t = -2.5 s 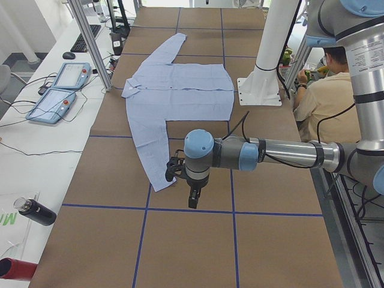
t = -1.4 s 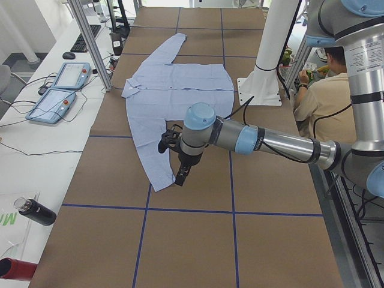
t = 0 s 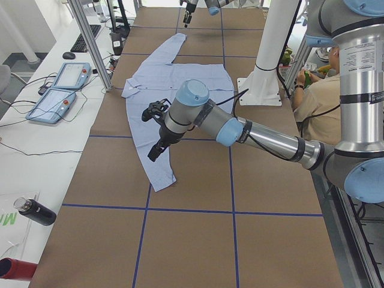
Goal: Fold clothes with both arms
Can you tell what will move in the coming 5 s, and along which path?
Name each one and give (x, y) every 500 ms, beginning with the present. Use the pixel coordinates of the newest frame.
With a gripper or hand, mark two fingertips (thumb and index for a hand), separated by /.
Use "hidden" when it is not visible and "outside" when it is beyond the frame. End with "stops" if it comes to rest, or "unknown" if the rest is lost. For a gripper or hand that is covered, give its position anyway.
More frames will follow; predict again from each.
person's left hand: (305, 73)/(304, 70) (308, 72)/(304, 67) (311, 71)/(309, 67) (311, 71)/(311, 67) (310, 71)/(312, 68) (309, 71)/(310, 67) (307, 70)/(307, 66) stops
robot's right gripper: (186, 28)/(184, 23) (182, 35)/(183, 32) (182, 37)/(182, 35) (181, 37)/(182, 35) (180, 36)/(180, 36) (171, 35)/(171, 35) (161, 51)/(161, 51) (152, 67)/(152, 67) (155, 82)/(155, 82) (154, 91)/(157, 87) (153, 88)/(159, 79)

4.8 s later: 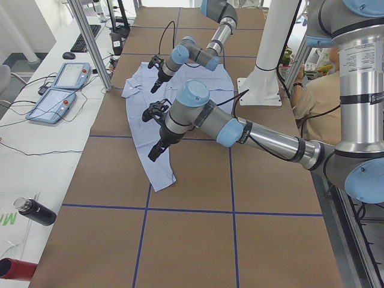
robot's left gripper: (152, 159)/(167, 145) (145, 161)/(160, 148) (149, 180)/(160, 163) (159, 184)/(165, 166) (170, 179)/(172, 163) (175, 182)/(176, 167) (174, 183)/(175, 169) (173, 184)/(174, 170) (172, 180)/(173, 172) (169, 175)/(169, 175) (161, 157)/(161, 157)
robot's right gripper: (153, 92)/(158, 84) (158, 76)/(163, 67) (169, 43)/(170, 36) (176, 17)/(174, 11) (180, 3)/outside stops

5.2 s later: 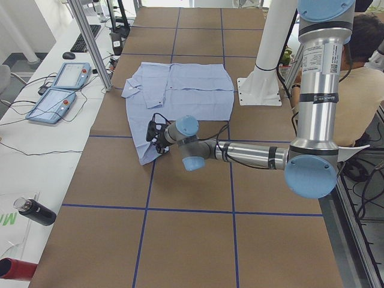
light blue shirt: (172, 100) (174, 97) (176, 94) (177, 94) stops
person's left hand: outside outside (304, 73)/(302, 69) (305, 73)/(303, 69) (306, 74)/(304, 69) (307, 74)/(305, 70) (308, 74)/(306, 70) (308, 76)/(306, 72) (310, 75)/(308, 72) stops
robot's left gripper: (156, 144)/(156, 144) (156, 102)/(156, 102) (158, 78)/(158, 78) (163, 67)/(163, 67) (170, 66)/(170, 66) (174, 61)/(175, 52) (177, 66)/(180, 56) (186, 83)/(191, 73) (199, 104)/(202, 92) (216, 117)/(216, 105) (220, 120)/(219, 112)
robot's right gripper: (180, 1)/outside (180, 1)/outside (180, 2)/outside (180, 2)/outside (180, 2)/outside (180, 2)/outside (179, 16)/(179, 11) (191, 43)/(192, 37) (210, 56)/(211, 50) (214, 55)/(215, 49) (214, 55)/(215, 49)

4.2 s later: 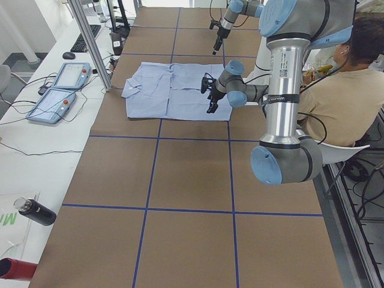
robot's left gripper: (207, 112)/(208, 100) (219, 120)/(218, 109) (221, 120)/(221, 114) (224, 120)/(224, 115) (226, 121)/(226, 115) (226, 120)/(226, 116) (226, 121)/(226, 117) (226, 121)/(226, 118) (226, 120)/(226, 119) (226, 118)/(226, 118) (226, 116)/(226, 115)
robot's right gripper: (213, 55)/(214, 49) (214, 55)/(215, 49) (214, 55)/(215, 49) (214, 55)/(215, 49) (214, 55)/(215, 49) (214, 55)/(215, 49) (215, 55)/(215, 49) (215, 55)/(216, 49) (216, 55)/(217, 50) (221, 58)/(221, 52) (223, 62)/(224, 59)

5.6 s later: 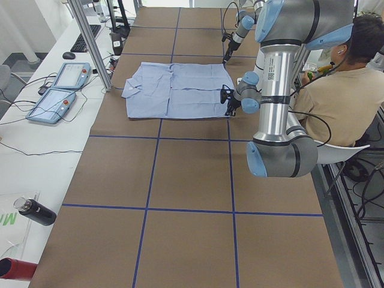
light blue shirt: (178, 92) (178, 92) (178, 92) (178, 92) (178, 92) (178, 92) (178, 91) (178, 90) (180, 90) (183, 91) (187, 91)
robot's left gripper: (226, 115)/(226, 115) (226, 115)/(226, 115) (226, 115)/(226, 115) (226, 116)/(226, 115) (226, 116)/(226, 115) (226, 115)/(226, 115) (226, 115)/(226, 115) (226, 115)/(226, 115) (230, 101)/(230, 101) (241, 78)/(241, 77) (225, 88)/(225, 88)
robot's right gripper: (223, 64)/(224, 61) (223, 65)/(223, 62) (223, 65)/(223, 63) (223, 66)/(223, 64) (222, 66)/(223, 64) (221, 66)/(221, 64) (221, 68)/(221, 66) (220, 66)/(220, 66) (222, 57)/(222, 57) (227, 35)/(227, 35) (216, 36)/(216, 36)

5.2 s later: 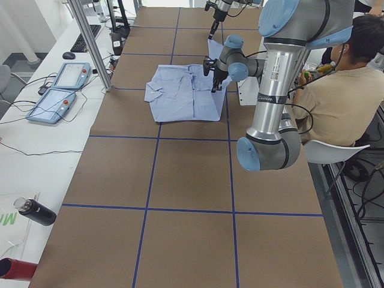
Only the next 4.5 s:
light blue shirt: (188, 91) (184, 92) (180, 92) (177, 93) stops
robot's left gripper: (212, 92)/(212, 92) (188, 96)/(188, 96) (176, 96)/(176, 95) (165, 107)/(165, 107) (158, 115)/(158, 115) (154, 117)/(155, 112) (161, 116)/(166, 105) (188, 121)/(190, 108) (196, 121)/(197, 110) (198, 122)/(199, 112)
robot's right gripper: (209, 40)/(209, 39) (192, 41)/(192, 40) (179, 43)/(179, 43) (170, 54)/(170, 54) (164, 55)/(164, 55) (162, 58)/(162, 56) (163, 58)/(165, 52) (165, 55)/(168, 49) stops

